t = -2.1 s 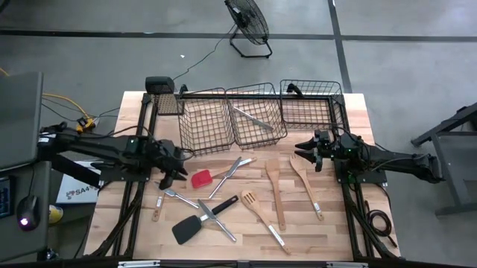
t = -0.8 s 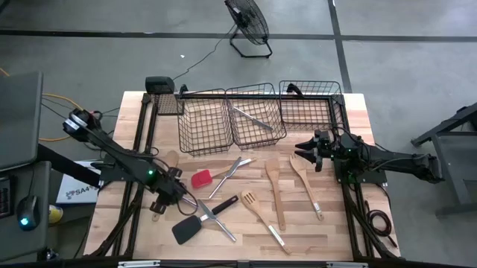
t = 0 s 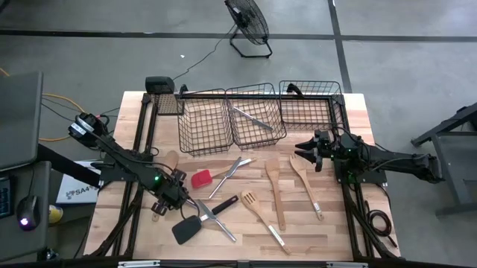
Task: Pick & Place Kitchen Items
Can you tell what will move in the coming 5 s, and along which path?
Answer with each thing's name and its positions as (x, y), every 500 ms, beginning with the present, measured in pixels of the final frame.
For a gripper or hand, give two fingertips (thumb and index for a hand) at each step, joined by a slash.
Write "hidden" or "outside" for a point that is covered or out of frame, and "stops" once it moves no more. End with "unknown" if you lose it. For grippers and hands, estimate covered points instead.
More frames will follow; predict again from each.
metal spoon: (182, 199) (182, 199) (182, 199) (186, 196) (190, 194) (218, 172) (244, 138) (254, 121) (258, 112) stops
human hand: outside outside outside outside outside outside outside outside (223, 267)/(219, 261) (237, 266)/(241, 258) (244, 261)/(244, 253)
robot's left gripper: (181, 190)/(176, 198) (180, 194)/(179, 196) (178, 196)/(177, 197) (173, 193)/(173, 194) (187, 192)/(186, 193) (217, 164)/(216, 166) (241, 130)/(241, 132) (252, 115)/(251, 117) (255, 107)/(254, 108) (256, 107)/(255, 109) (257, 111)/(257, 113)

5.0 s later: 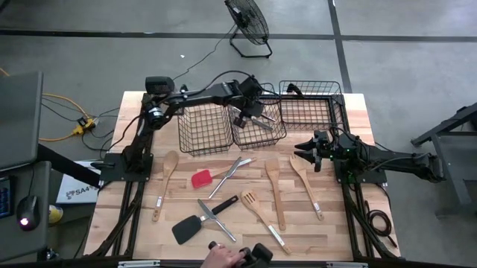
metal spoon: (261, 114) (259, 112) (261, 111) (263, 109) (263, 114) (258, 124) stops
human hand: (244, 261)/(244, 253) (243, 257)/(243, 249) (243, 257)/(243, 250) (243, 258)/(244, 251) (244, 257)/(244, 249) (241, 260)/(242, 251) (233, 266)/(236, 256) outside outside outside outside
robot's left gripper: (257, 111)/(257, 113) (257, 110)/(257, 111) (262, 109)/(262, 111) (259, 109)/(258, 110) (258, 110)/(257, 113) (258, 109)/(256, 113) (247, 104)/(247, 108) (232, 123)/(231, 128) (228, 133)/(227, 139) (213, 161)/(215, 166) (220, 167)/(222, 172)

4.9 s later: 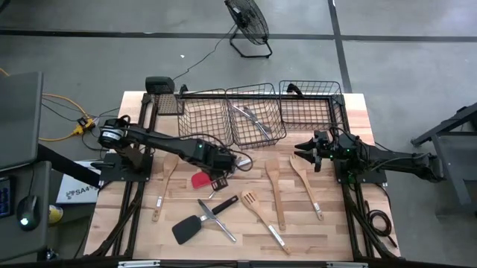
robot's left gripper: (218, 167)/(220, 172) (222, 171)/(224, 175) (224, 172)/(230, 178) (225, 177)/(232, 183) (222, 175)/(228, 181) (223, 177)/(229, 183) (219, 177)/(225, 182) (219, 178)/(222, 180) (220, 179)/(221, 180) (221, 178)/(223, 179) (226, 180)/(227, 181)

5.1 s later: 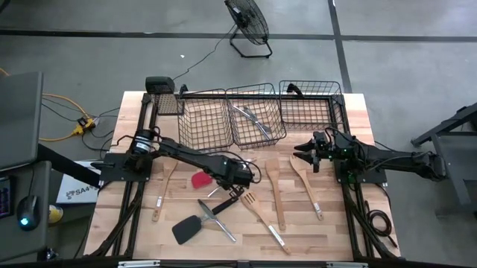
metal table knife: (228, 179) (231, 181) (243, 179) (247, 168) (252, 158) (255, 148) (255, 137) (254, 127) (253, 121) stops
robot's left gripper: (226, 179)/(227, 181) (229, 180)/(230, 182) (241, 178)/(242, 180) (258, 156)/(258, 158) (261, 156)/(261, 157) (260, 127)/(259, 129) (258, 113)/(257, 115) (254, 111)/(253, 112) (251, 108)/(250, 110) (251, 113)/(250, 115) (254, 113)/(253, 114)

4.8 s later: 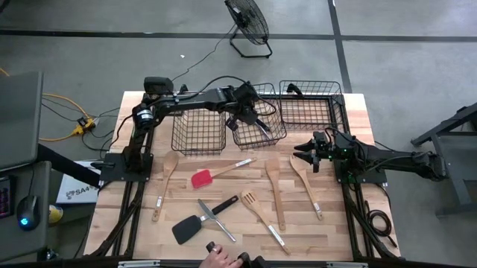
metal table knife: (253, 120) (252, 120) (252, 121) (251, 121) (250, 121) (245, 123) stops
human hand: (241, 261)/(232, 257) (244, 257)/(234, 254) (245, 255)/(236, 252) (246, 255)/(237, 252) (247, 255)/(237, 251) (248, 255)/(237, 251) (245, 258)/(236, 253) (231, 266)/(224, 261) outside outside outside
robot's left gripper: (252, 113)/(251, 115) (255, 109)/(254, 110) (255, 110)/(254, 111) (254, 112)/(253, 113) (254, 113)/(253, 114) (254, 112)/(252, 115) (258, 107)/(256, 109) (261, 108)/(259, 111) (241, 139)/(240, 142) (238, 157)/(238, 161) (233, 186)/(232, 190)

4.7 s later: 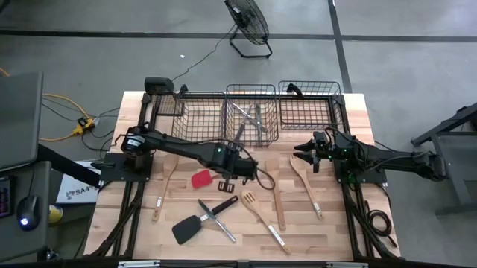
metal table knife: (217, 220) (217, 220) (217, 220) (217, 220) (217, 220) (217, 220) (217, 220) (217, 220) (217, 220) (221, 220) (236, 212)
robot's left gripper: (237, 166)/(236, 170) (230, 199)/(228, 202) (222, 216)/(215, 223) (223, 218)/(216, 225) (223, 220)/(216, 227) (223, 218)/(216, 224) (222, 219)/(217, 223) (221, 219)/(217, 223) (219, 221)/(218, 222) (221, 222)/(219, 223) (237, 214)/(235, 215)

